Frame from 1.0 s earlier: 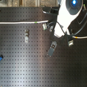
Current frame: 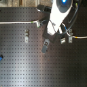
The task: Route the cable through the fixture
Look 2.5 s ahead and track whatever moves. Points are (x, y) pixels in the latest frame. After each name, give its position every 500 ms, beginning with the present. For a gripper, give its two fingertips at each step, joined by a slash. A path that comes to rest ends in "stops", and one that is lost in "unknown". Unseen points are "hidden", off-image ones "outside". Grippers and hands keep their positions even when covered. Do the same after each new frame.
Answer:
robot's right gripper: (55, 21)/(55, 20) (53, 22)/(53, 21) (50, 21)/(51, 20) (51, 21)/(51, 20) (49, 21)/(49, 20) (47, 22)/(47, 21)

